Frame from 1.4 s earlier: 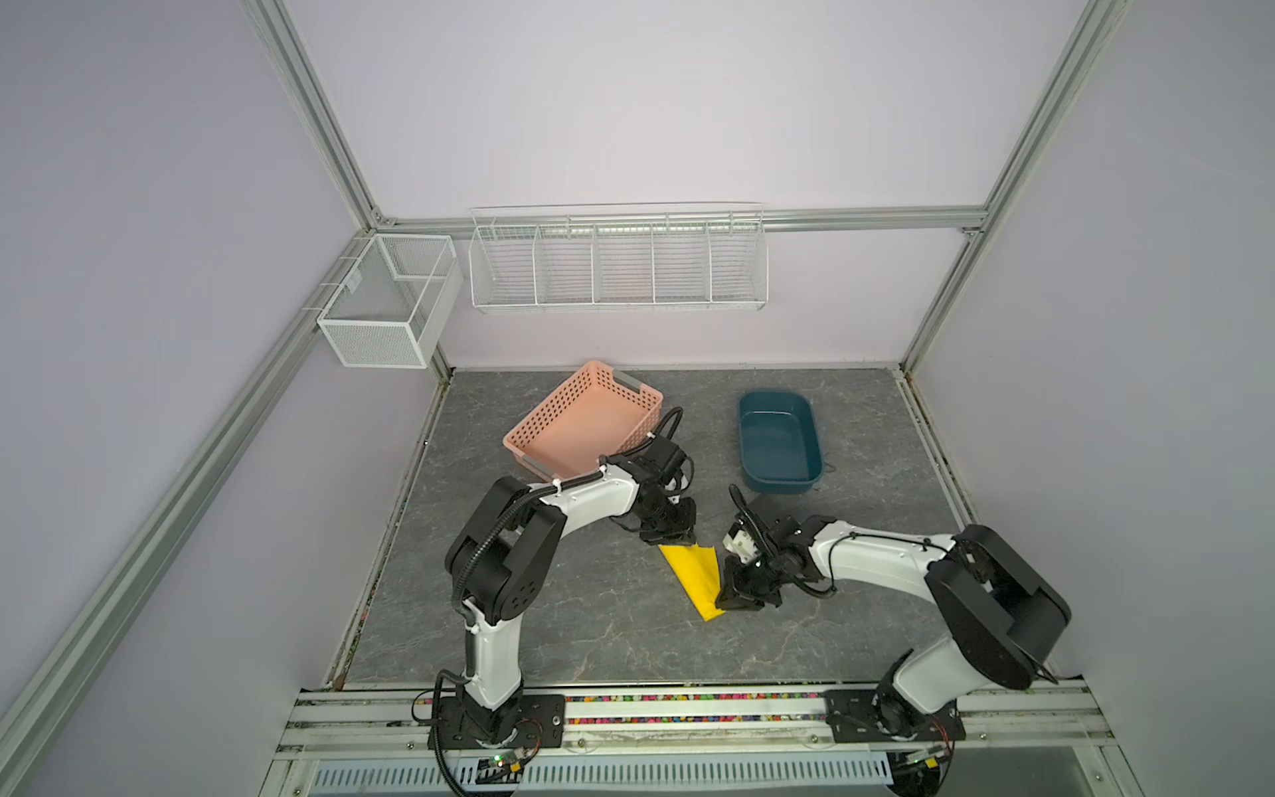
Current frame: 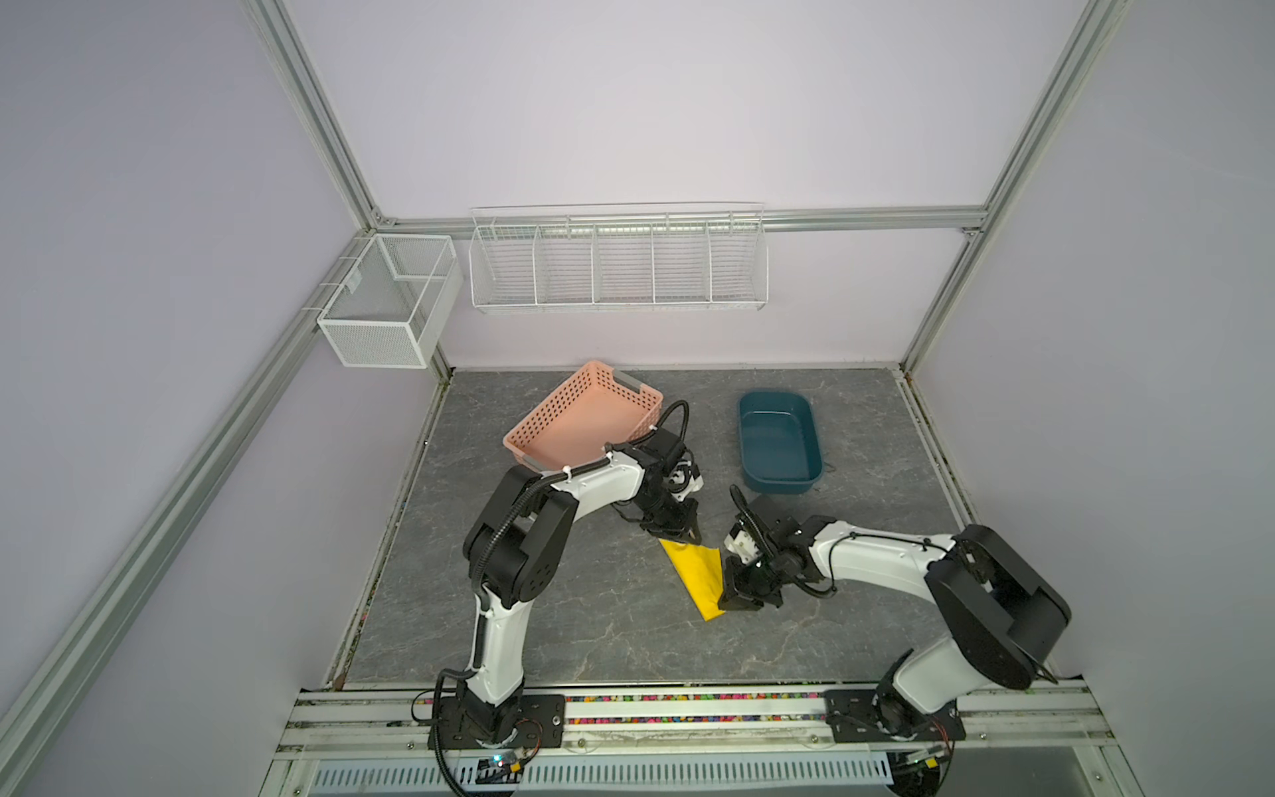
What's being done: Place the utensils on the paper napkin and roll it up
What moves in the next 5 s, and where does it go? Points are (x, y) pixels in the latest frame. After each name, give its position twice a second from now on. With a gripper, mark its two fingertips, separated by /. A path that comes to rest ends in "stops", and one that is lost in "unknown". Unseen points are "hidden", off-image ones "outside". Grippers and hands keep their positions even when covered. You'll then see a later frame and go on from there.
right gripper: (719, 606)/(723, 596) (724, 589)/(727, 579) (729, 573)/(731, 563) (729, 565)/(732, 555) (726, 563)/(729, 555) (723, 562)/(727, 554) (731, 563)/(733, 554) (738, 564)/(739, 554) stops

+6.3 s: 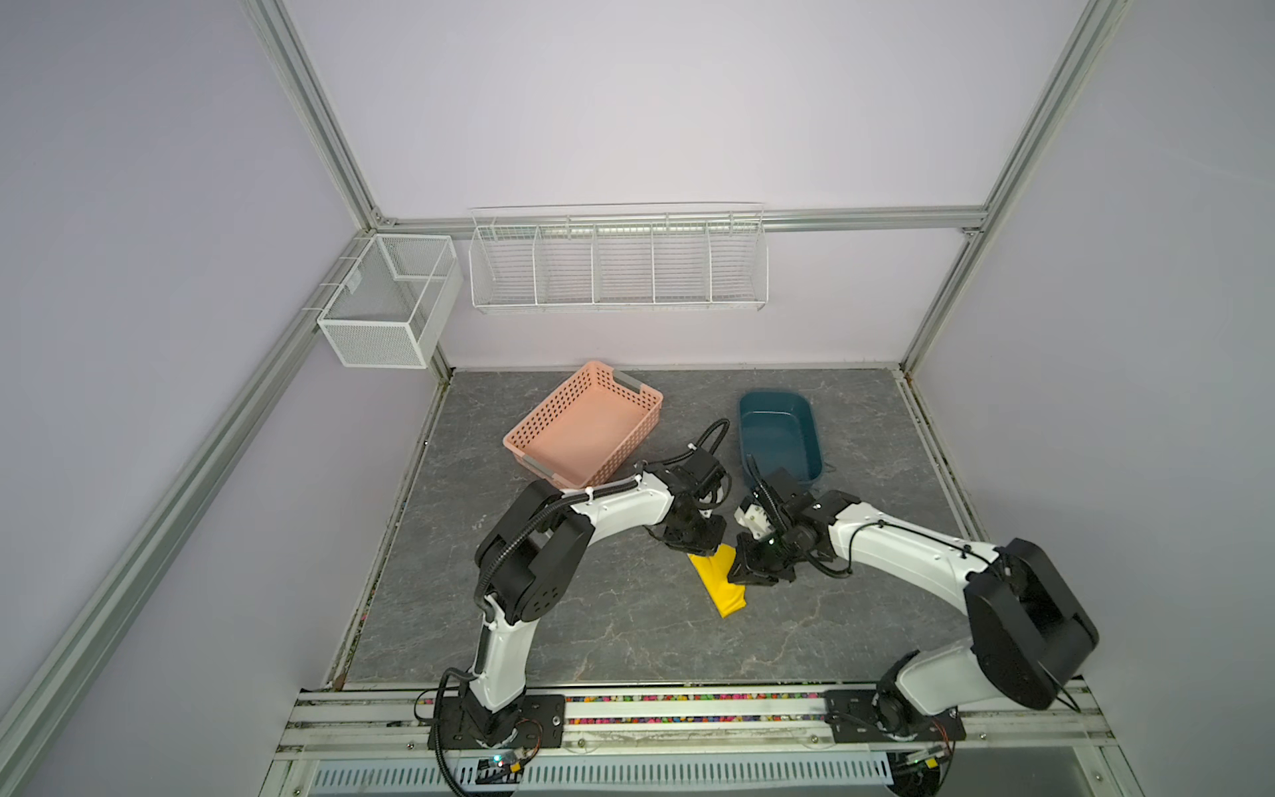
left gripper: (705, 556)/(717, 552) (705, 557)/(717, 553) (705, 558)/(717, 554) (704, 558)/(716, 554) (703, 558)/(715, 554) (703, 558)/(715, 554) (699, 547)/(707, 538) (683, 560)/(685, 548) (707, 556)/(703, 544) (715, 550)/(709, 540) (719, 548)/(713, 540)

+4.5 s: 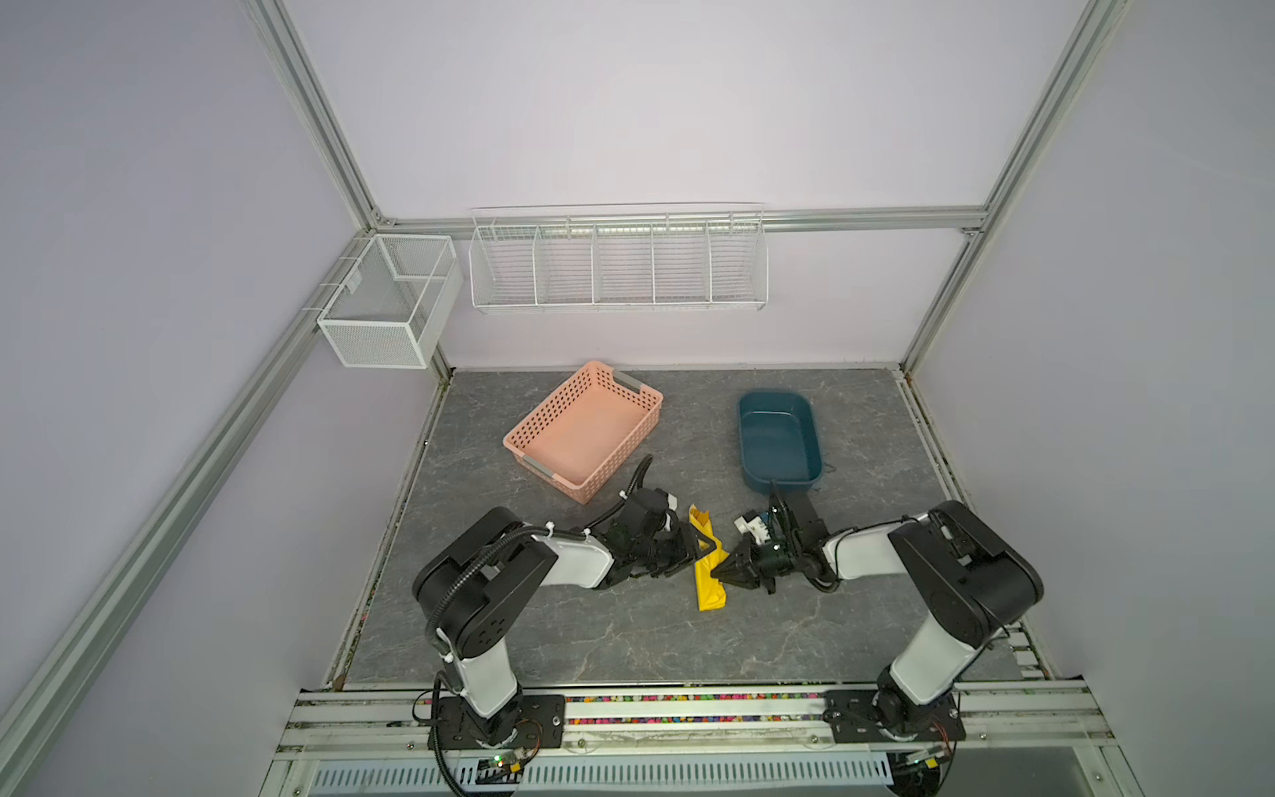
yellow paper napkin: (707, 560) (707, 558) (707, 556) (708, 557) (702, 544) (696, 485) (708, 428) (724, 406) stops
orange plastic utensils: (705, 556) (705, 554) (707, 554) (706, 555) (694, 539) (685, 478) (696, 420) (710, 398) stops
left gripper: (715, 550)/(709, 540) (719, 548)/(713, 540) (712, 552)/(707, 543) (707, 555)/(703, 545) (694, 539)/(690, 530) (687, 482)/(683, 475) (700, 428)/(696, 422) (714, 409)/(710, 401) stops
right gripper: (711, 576)/(715, 570) (709, 574)/(713, 568) (711, 572)/(715, 566) (715, 573)/(716, 566) (728, 571)/(727, 563) (742, 535)/(742, 527) (747, 497)/(756, 477) (744, 482)/(760, 451) (736, 477)/(752, 453) (728, 471)/(744, 455) (723, 467)/(739, 455)

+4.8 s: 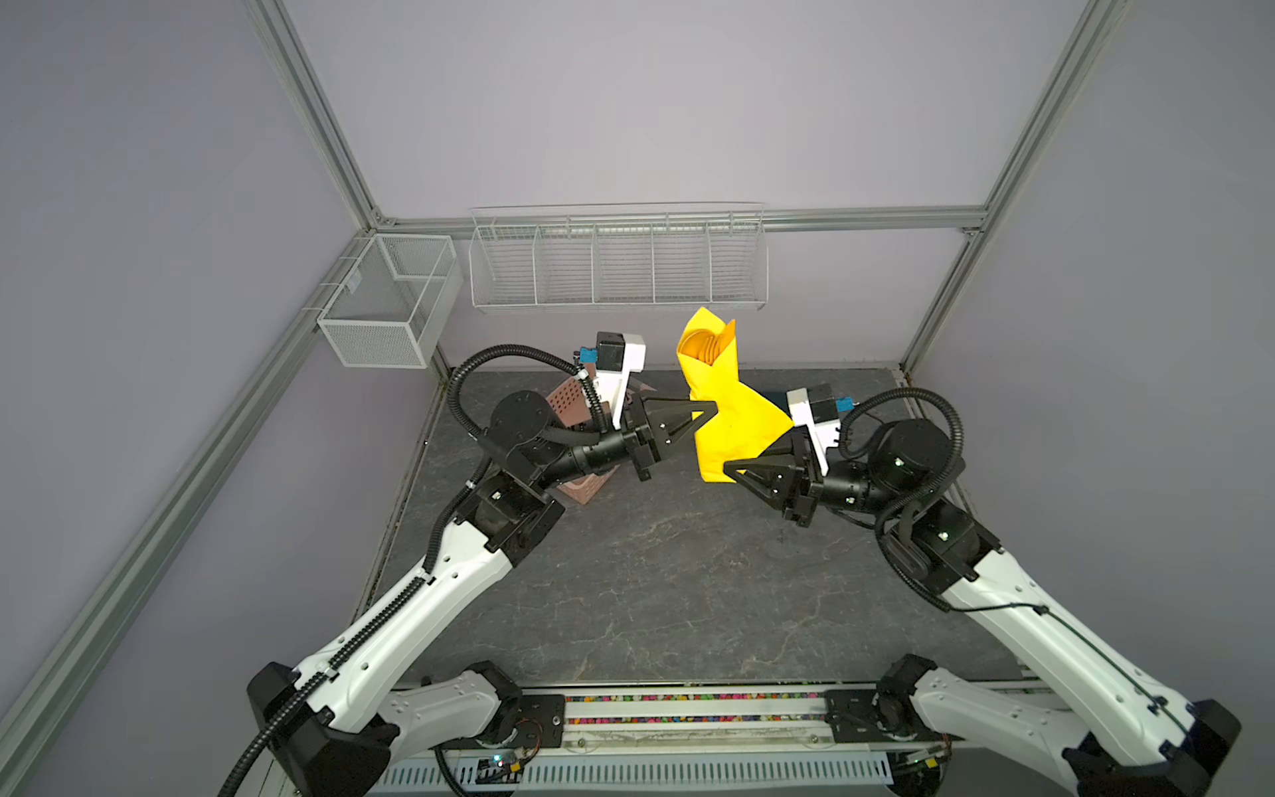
left gripper: (717, 410)/(713, 404) (724, 409)/(720, 403) (731, 413)/(725, 407) (735, 417)/(729, 411) (739, 421)/(733, 415) (740, 422)/(734, 416) (739, 424)/(733, 418) (739, 427)/(733, 420) (739, 426)/(733, 419) (732, 417)/(726, 411) (727, 414)/(722, 409)
right gripper: (723, 468)/(739, 456) (724, 466)/(739, 454) (726, 465)/(741, 454) (727, 464)/(741, 454) (726, 464)/(740, 454) (735, 460)/(749, 450) (755, 444)/(766, 434) (770, 426)/(777, 420) (773, 430)/(794, 417) (785, 449)/(803, 425) (770, 461)/(777, 432)

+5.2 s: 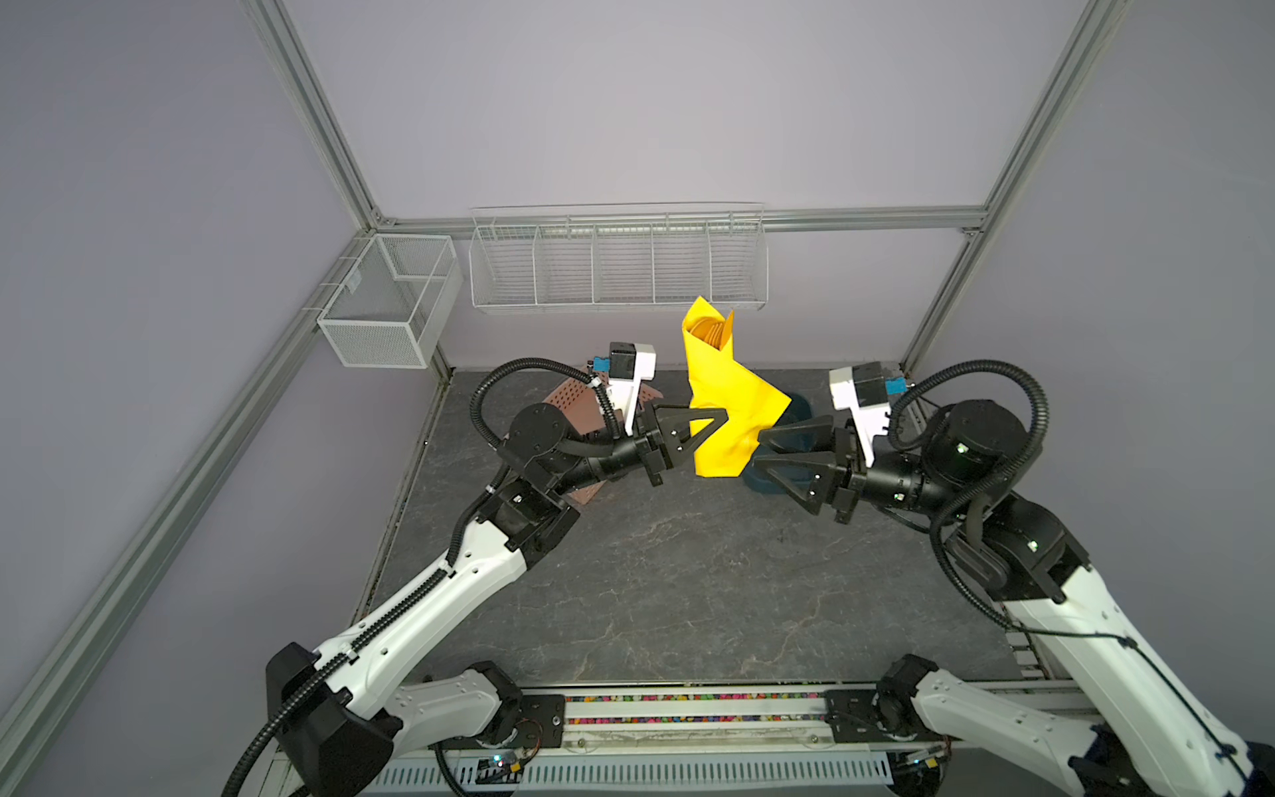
right gripper: (753, 462)/(759, 432) (739, 462)/(745, 438) (733, 458)/(745, 436) (740, 465)/(747, 449) (752, 473)/(759, 458) (767, 474)/(769, 459) (740, 455)/(744, 437) (731, 452)/(737, 434) (725, 451)/(734, 432) stops

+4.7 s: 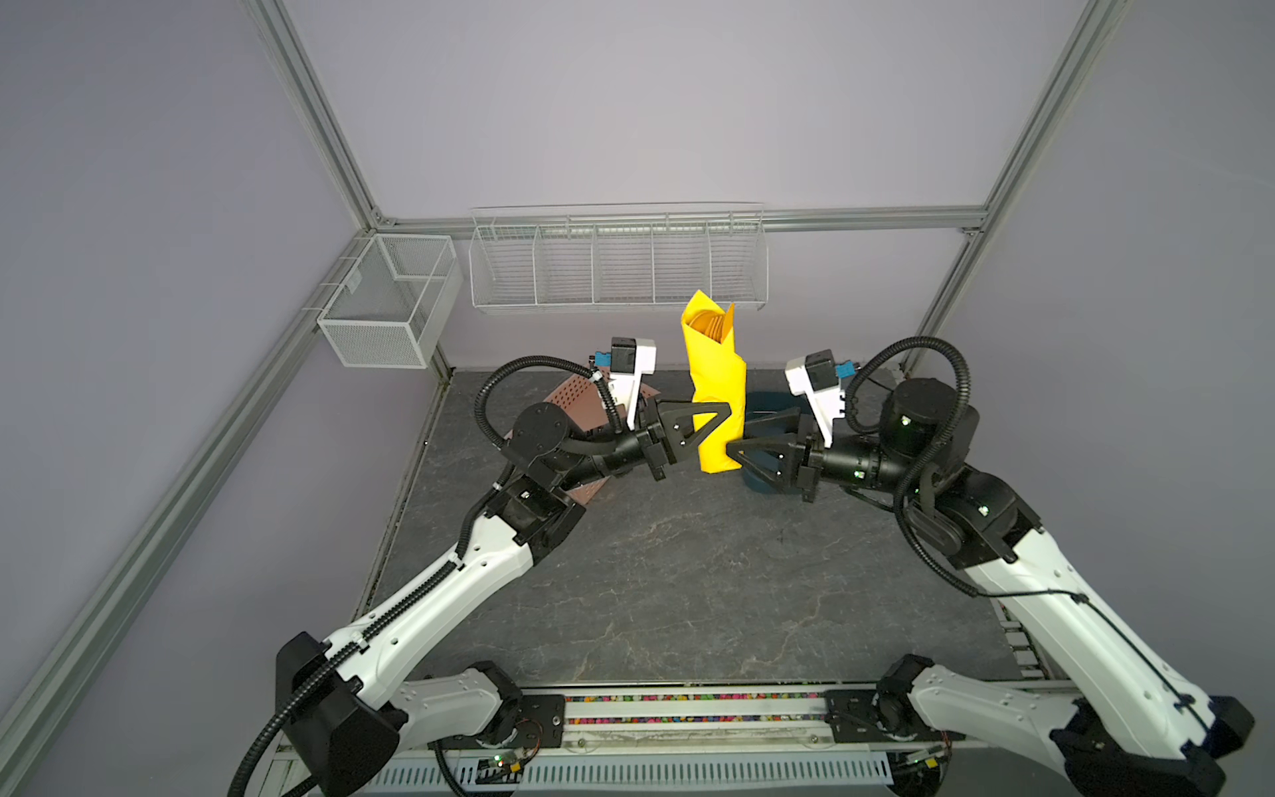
yellow paper napkin: (715, 383) (717, 381) (719, 384) (719, 386) (733, 392) (738, 398) (737, 402) (738, 401) (744, 397) stops
orange plastic utensils: (715, 385) (719, 385) (720, 387) (721, 390) (734, 399) (738, 405) (737, 410) (739, 409) (744, 405) stops
left gripper: (731, 408)/(725, 404) (735, 410)/(729, 404) (738, 413)/(732, 407) (739, 416)/(733, 410) (724, 415)/(713, 397) (736, 425)/(717, 394) (754, 441)/(727, 401) (756, 445)/(726, 411) (752, 440)/(728, 414) (742, 434)/(728, 416) (735, 428)/(725, 414)
right gripper: (725, 446)/(737, 424) (716, 453)/(735, 430) (710, 456)/(729, 436) (705, 456)/(724, 442) (716, 464)/(730, 455) (720, 473)/(733, 464) (719, 480)/(733, 470) (721, 476)/(734, 467) (726, 470)/(738, 463) stops

